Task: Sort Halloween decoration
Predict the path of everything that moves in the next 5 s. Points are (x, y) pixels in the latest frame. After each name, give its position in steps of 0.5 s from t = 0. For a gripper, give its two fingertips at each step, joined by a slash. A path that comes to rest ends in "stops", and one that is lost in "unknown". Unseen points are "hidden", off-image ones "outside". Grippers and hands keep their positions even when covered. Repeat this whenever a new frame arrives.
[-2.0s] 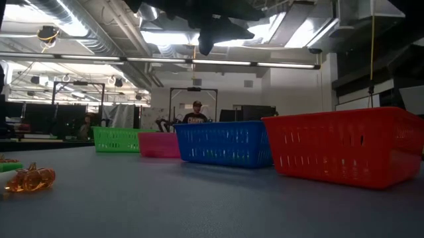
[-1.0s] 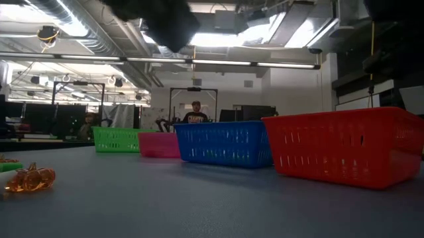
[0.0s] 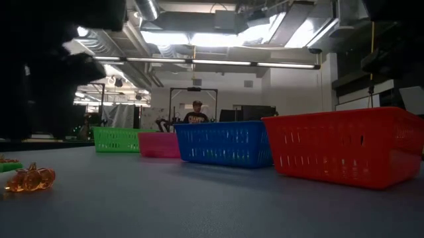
small green toy: (8, 168) (8, 168) (8, 168) (8, 168) (4, 168) (34, 151) (114, 124) (200, 105) (219, 100) hidden hidden
robot's left gripper: (59, 138)/(24, 134) (35, 151)/outside (20, 169)/outside (11, 176)/outside outside (10, 168)/outside (126, 127)/(124, 127) (212, 101)/(210, 101) (226, 101)/(225, 101) (231, 98)/(232, 98) (233, 87)/(233, 86)
robot's right gripper: outside outside outside outside outside outside outside outside/(404, 101) (380, 93)/(351, 105) (293, 93)/(280, 94) (252, 86)/(247, 84)

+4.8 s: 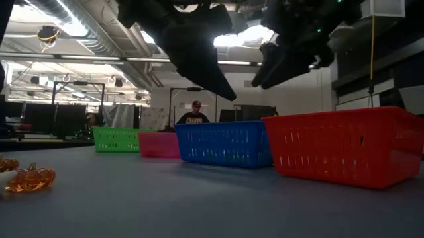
translucent orange pumpkin: hidden hidden hidden hidden hidden hidden hidden hidden (245, 115) (254, 73) (300, 74)
robot's left gripper: (232, 98)/(233, 97) (220, 49)/(220, 44) (201, 30)/(200, 24) (200, 32)/(199, 27) stops
robot's right gripper: (261, 83)/(253, 82) (241, 98)/(239, 97) (241, 139)/(240, 136) (239, 152)/(238, 147) (241, 153)/(241, 149) (241, 152)/(241, 150) (240, 151)/(240, 150) (241, 150)/(241, 149) (244, 110)/(243, 111) (258, 67)/(252, 71) (326, 67)/(312, 73)

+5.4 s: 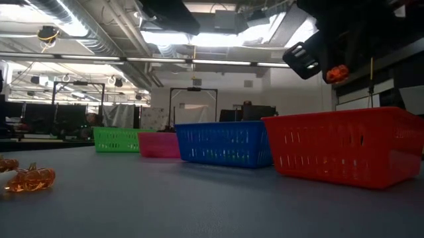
robot's left gripper: (199, 33)/(198, 28) (202, 30)/(201, 25) (202, 29)/(201, 24) (176, 31)/(171, 19) (124, 35)/(107, 17) (10, 114)/outside outside outside outside outside (7, 152)/outside
robot's right gripper: (345, 65)/(329, 74) (345, 65)/(328, 74) (355, 59)/(320, 79) (356, 59)/(320, 79) (356, 59)/(319, 79) (356, 59)/(319, 79) (356, 59)/(319, 79) (356, 59)/(319, 79) (351, 62)/(316, 81) (351, 62)/(316, 81) (336, 55)/(303, 73)

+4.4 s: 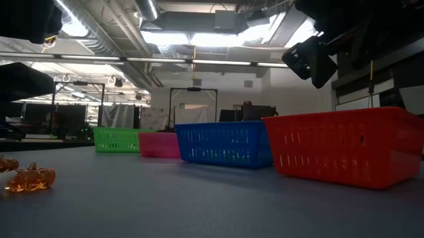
small black decoration: hidden hidden (116, 132) (219, 106) (246, 88) (260, 69) (266, 53) (267, 45) (267, 45) (266, 47) (275, 63)
robot's left gripper: outside outside (132, 137)/(126, 139) (225, 108)/(224, 107) (245, 96)/(245, 94) (261, 74)/(261, 68) (266, 61)/(267, 53) (270, 49)/(271, 40) (270, 50)/(271, 41) (271, 53)/(272, 41) (270, 57)/(272, 41)
robot's right gripper: (351, 62)/(316, 81) (347, 58)/(312, 77) (286, 60)/(264, 65) (283, 59)/(259, 59) (270, 58)/(249, 49) (266, 66)/(247, 54) (265, 60)/(244, 46) (261, 53)/(245, 41) (259, 52)/(249, 45) (258, 52)/(249, 45) (261, 56)/(251, 50)

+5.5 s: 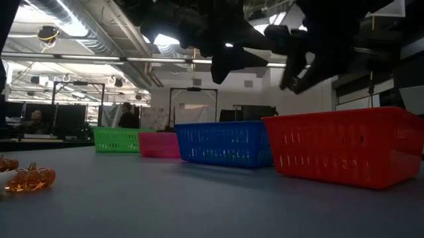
robot's left gripper: (267, 61)/(269, 45) (264, 68)/(266, 52) (264, 67)/(265, 53) (264, 67)/(265, 53) (264, 67)/(265, 53) (264, 67)/(265, 53) (264, 67)/(265, 53) (243, 45)/(240, 32) (184, 36)/(176, 20) (155, 40)/(142, 22) (153, 54)/(142, 40)
robot's right gripper: (293, 87)/(281, 84) (355, 74)/(337, 82) outside outside outside outside outside outside (342, 69)/(326, 76) (244, 70)/(247, 72) (223, 108)/(229, 107)

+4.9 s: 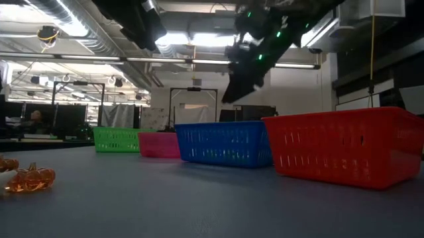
robot's left gripper: (152, 49)/(141, 35) (146, 92)/(137, 80) (150, 93)/(142, 80) (150, 92)/(143, 80) (150, 92)/(143, 80) (150, 92)/(143, 80) (149, 92)/(141, 79) (130, 52)/(120, 35) (119, 14)/outside (118, 9)/outside (119, 9)/outside
robot's right gripper: (223, 97)/(229, 98) (224, 134)/(230, 133) (219, 134)/(225, 133) (220, 151)/(226, 148) (222, 152)/(226, 150) (223, 152)/(225, 151) (222, 150)/(225, 149) (207, 128)/(210, 128) (179, 94)/(181, 96) (159, 65)/(162, 67) (139, 74)/(142, 76)

